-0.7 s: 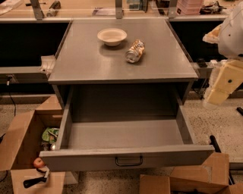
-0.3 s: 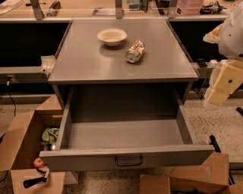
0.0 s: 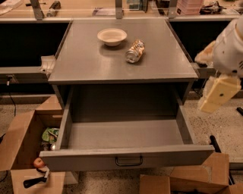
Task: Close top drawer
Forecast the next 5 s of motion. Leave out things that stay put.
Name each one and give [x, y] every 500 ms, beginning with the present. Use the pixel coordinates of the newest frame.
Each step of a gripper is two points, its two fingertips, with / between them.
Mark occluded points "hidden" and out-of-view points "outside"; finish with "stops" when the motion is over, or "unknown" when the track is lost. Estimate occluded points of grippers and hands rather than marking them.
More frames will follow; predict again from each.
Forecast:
grey top drawer: [125, 126] [125, 126] [125, 126] [125, 126] [125, 126] [125, 126] [125, 124] [125, 123] [125, 122] [125, 122] [125, 115]
robot gripper with yellow fingers: [196, 59]/[203, 111] [177, 104]/[180, 123] [168, 137]/[170, 144] [165, 157]/[166, 163] [164, 161]/[165, 167] [164, 171]/[165, 176] [163, 167]/[163, 172] [161, 162]/[161, 167] [161, 162]/[162, 167] [161, 158]/[162, 173] [163, 147]/[164, 185]

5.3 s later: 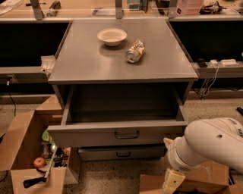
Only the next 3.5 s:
grey top drawer: [124, 108] [124, 108] [124, 106] [124, 102] [123, 96] [123, 95] stops
robot gripper with yellow fingers: [164, 140]/[166, 192] [159, 138]/[159, 170] [156, 134]/[156, 146] [155, 127]/[155, 131] [153, 118]/[153, 122] [155, 117]/[155, 122] [155, 115]/[154, 127] [155, 113]/[153, 132]

